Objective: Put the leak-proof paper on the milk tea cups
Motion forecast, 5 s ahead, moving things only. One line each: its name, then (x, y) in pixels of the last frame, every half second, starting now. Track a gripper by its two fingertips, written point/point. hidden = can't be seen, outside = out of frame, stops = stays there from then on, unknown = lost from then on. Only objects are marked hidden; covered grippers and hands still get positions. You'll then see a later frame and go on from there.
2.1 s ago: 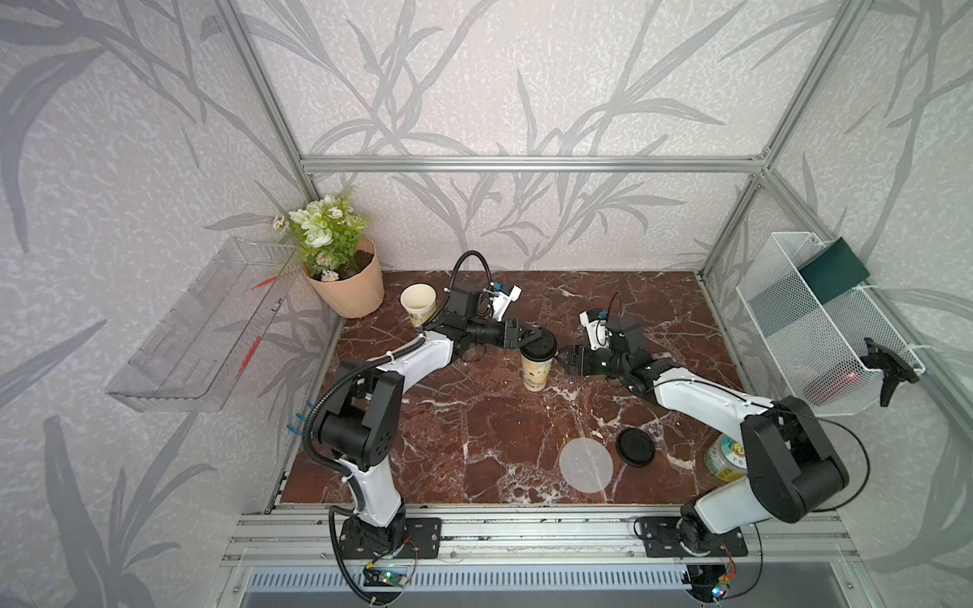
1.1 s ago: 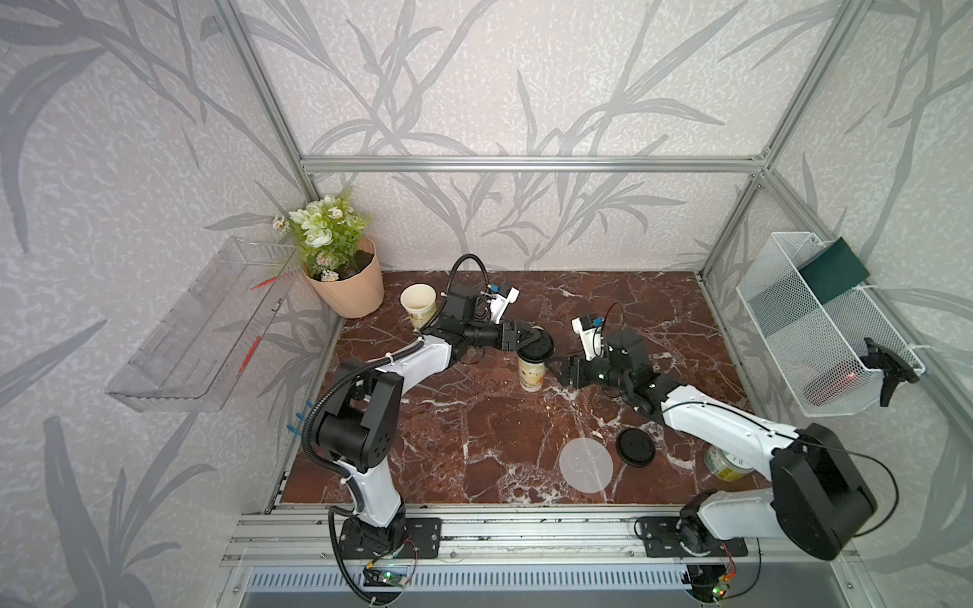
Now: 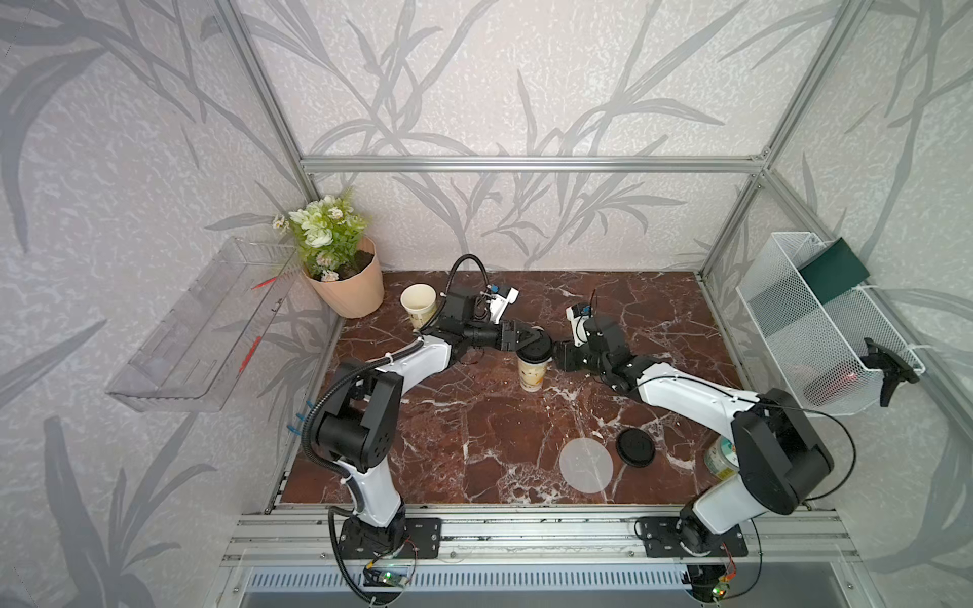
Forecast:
right gripper: (546, 356)/(549, 345) (544, 348)/(547, 337) (543, 343)/(546, 332) (542, 345)/(545, 334) (540, 350)/(546, 339) (539, 351)/(545, 338) (527, 353)/(541, 339) (519, 354)/(539, 340) stops

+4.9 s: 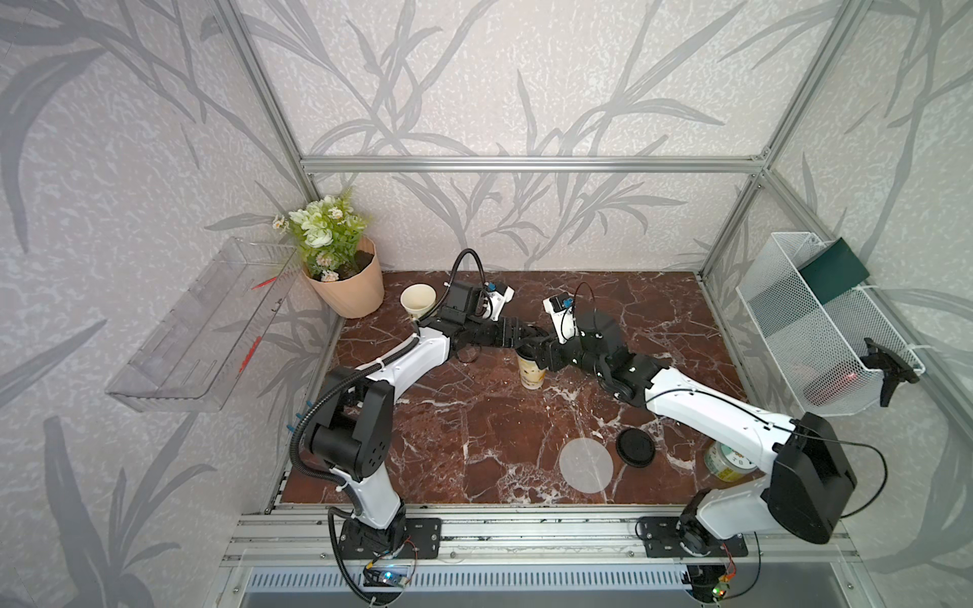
left gripper: (534, 336)/(532, 327) (531, 337)/(530, 324) (527, 336)/(525, 323) (522, 335)/(519, 321) (521, 334)/(520, 322) (521, 336)/(520, 324) (517, 333)/(515, 321) (510, 325)/(506, 313) (503, 318)/(497, 306) (510, 331)/(504, 320) (511, 337)/(505, 327)
right gripper: (517, 350)/(535, 334) (523, 351)/(540, 337) (525, 367)/(544, 356) (526, 388)/(547, 380) (522, 379)/(547, 376) (535, 381)/(554, 381) (533, 342)/(546, 340) stops

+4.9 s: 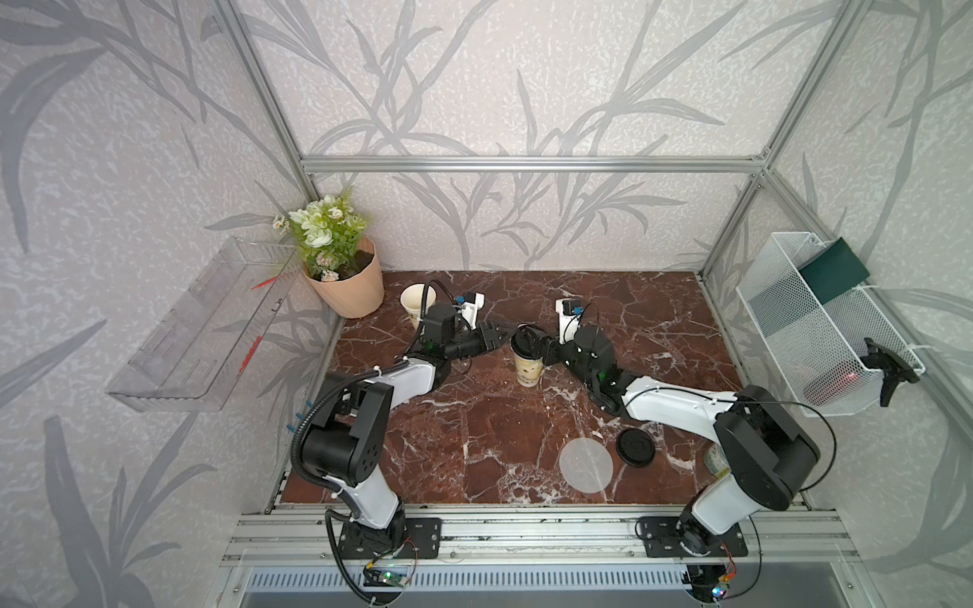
left gripper: (511, 337)/(505, 327) (512, 337)/(506, 327) (511, 339)/(506, 328) (509, 349)/(504, 335) (517, 360)/(510, 346) (520, 364)/(513, 351) (522, 361)/(515, 347) (527, 358)/(514, 345) (519, 361)/(510, 347) (516, 337)/(511, 325) (516, 332)/(511, 320)

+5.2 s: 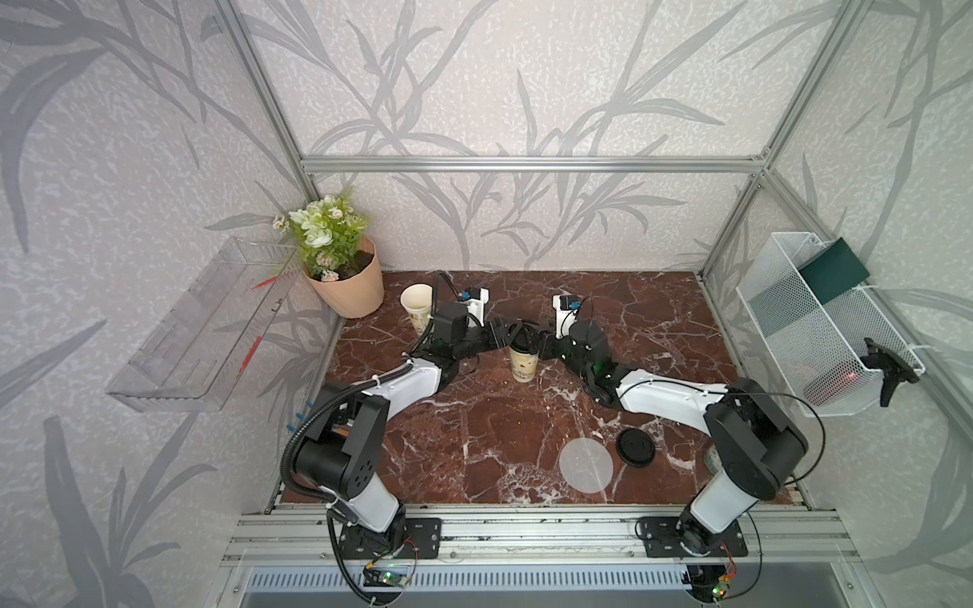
left gripper: (517, 333)/(511, 321) (517, 334)/(510, 323) (517, 333)/(511, 321) (517, 331)/(511, 319) (515, 330)/(510, 317) (512, 323)/(506, 310) (496, 322)/(492, 309) (465, 316)/(461, 301) (451, 327)/(440, 314) (449, 331)/(431, 319) (446, 325)/(424, 315)
right gripper: (526, 339)/(537, 333) (526, 339)/(537, 333) (526, 339)/(536, 333) (524, 339)/(533, 331) (523, 339)/(532, 330) (521, 337)/(529, 328) (522, 336)/(528, 325) (528, 338)/(532, 327) (543, 348)/(544, 336) stops

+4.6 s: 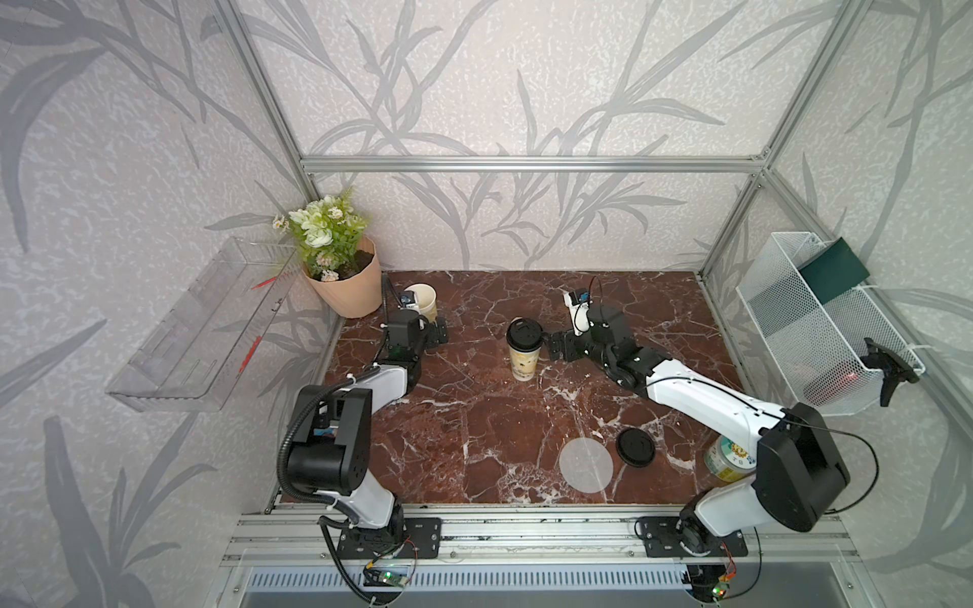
lidless paper cup: (424, 310) (424, 310) (424, 310) (426, 313) (449, 343) (505, 397) (523, 401) (525, 401) (517, 400) stops
round translucent leak-proof paper: (585, 465) (585, 465) (585, 465) (585, 465) (585, 465) (585, 465) (585, 465) (585, 465) (587, 461) (583, 439) (581, 401)
left gripper: (448, 331)/(429, 319) (446, 323)/(423, 313) (444, 317)/(418, 309) (441, 319)/(414, 312) (461, 345)/(432, 336) (515, 405)/(489, 385) (534, 413)/(508, 391) (534, 418)/(509, 395) (526, 427)/(501, 402) (528, 420)/(500, 400) (524, 408)/(496, 394)
right gripper: (544, 348)/(546, 336) (544, 346)/(546, 334) (545, 346)/(546, 333) (547, 351)/(549, 337) (574, 395)/(575, 382) (580, 442)/(579, 428) (583, 458)/(580, 443) (587, 462)/(582, 448) (587, 459)/(584, 451) (587, 444)/(584, 437) (590, 412)/(587, 403)

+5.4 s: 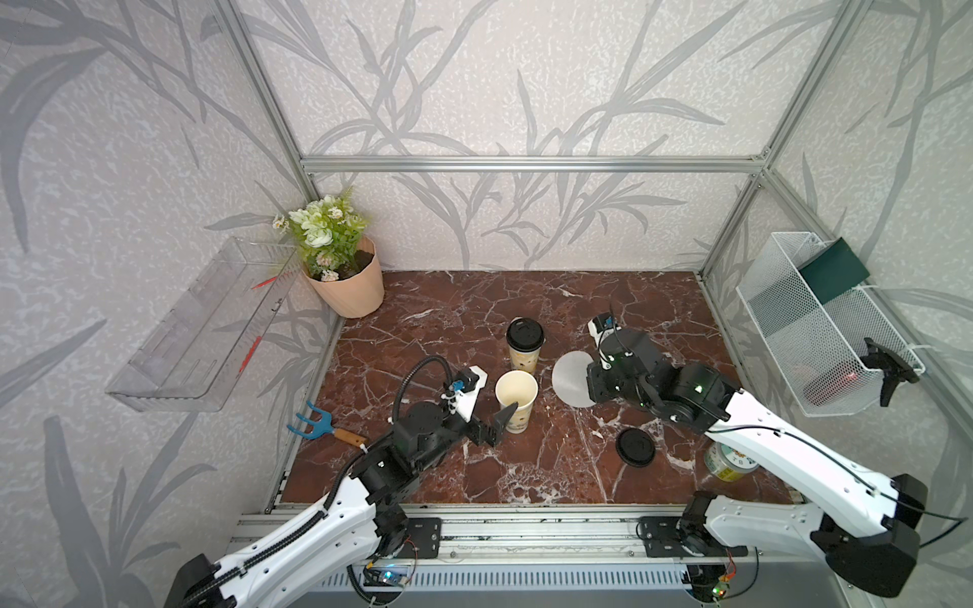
round translucent leak-proof paper: (576, 380) (546, 377) (530, 379) (524, 381) (518, 385) stops
left gripper: (517, 406)/(491, 397) (521, 377)/(512, 372) (515, 371)/(507, 367) (508, 375)/(502, 371) (502, 379)/(495, 376) (496, 383)/(491, 378) (496, 383)/(491, 378) (496, 384)/(490, 378) (490, 383)/(486, 374) (485, 382)/(481, 370) (480, 383)/(477, 369)
right gripper: (590, 394)/(587, 385) (561, 372)/(558, 363) (543, 369)/(541, 363) (538, 370)/(536, 364) (533, 373)/(531, 366) (537, 387)/(534, 373) (542, 394)/(539, 378) (548, 397)/(545, 380) (578, 419)/(575, 403) (608, 441)/(605, 426) (620, 453)/(616, 436)

